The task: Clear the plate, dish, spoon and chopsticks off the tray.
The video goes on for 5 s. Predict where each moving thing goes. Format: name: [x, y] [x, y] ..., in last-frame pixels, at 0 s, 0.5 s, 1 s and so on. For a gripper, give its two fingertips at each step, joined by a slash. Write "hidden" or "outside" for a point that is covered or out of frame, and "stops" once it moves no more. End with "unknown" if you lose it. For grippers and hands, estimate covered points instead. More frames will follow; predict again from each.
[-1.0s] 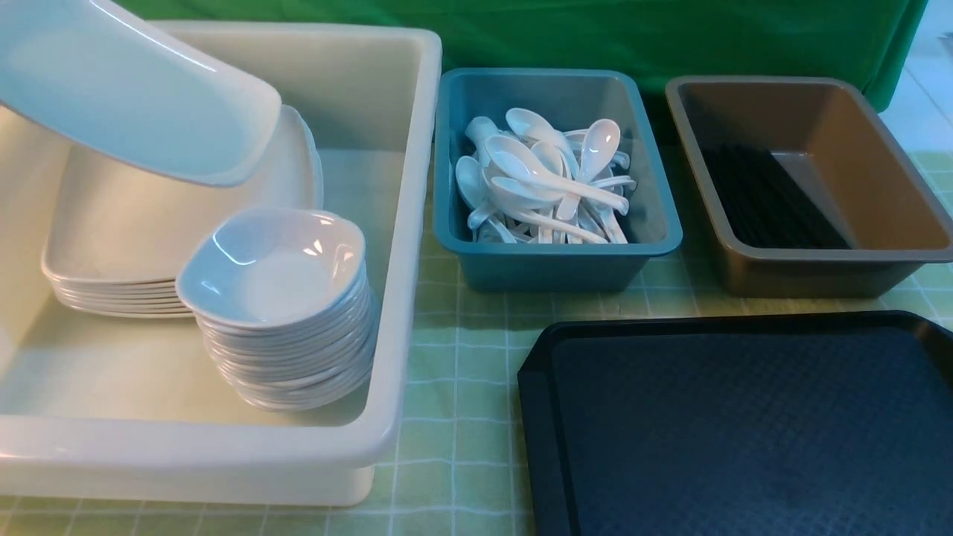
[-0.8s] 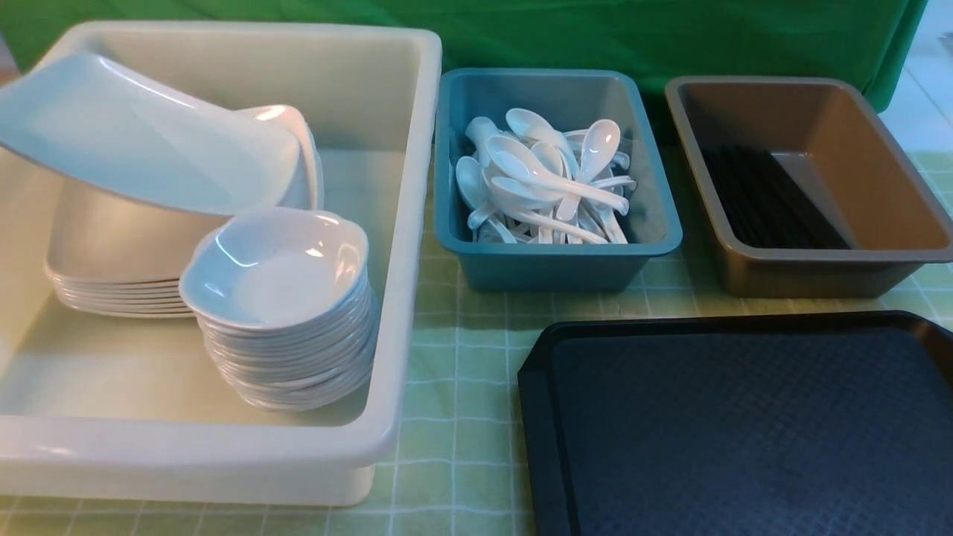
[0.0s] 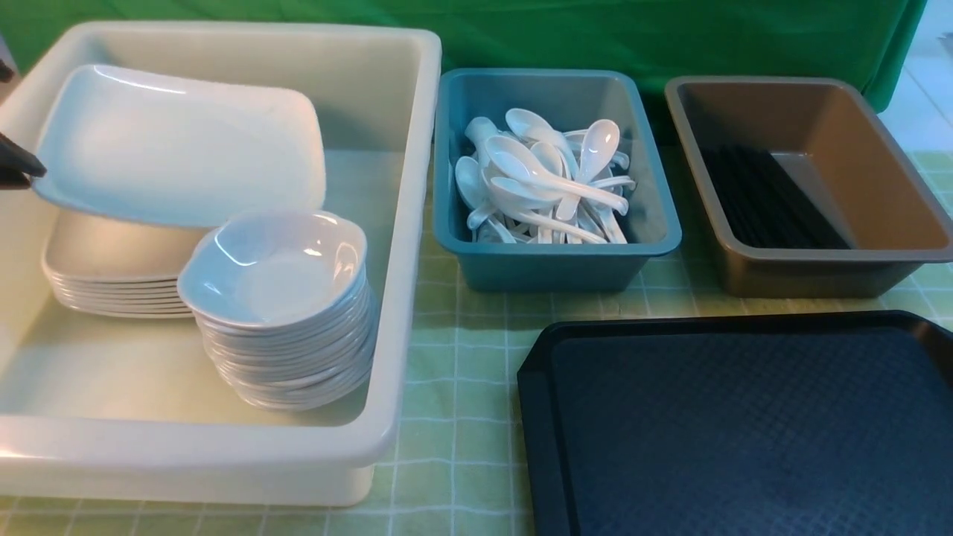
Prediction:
white square plate: [182, 146] [177, 188] stops
robot's left gripper: [30, 170]/[39, 161] outside/[17, 184] outside outside outside outside outside [66, 141]/[67, 141] [35, 284]/[35, 284] outside outside

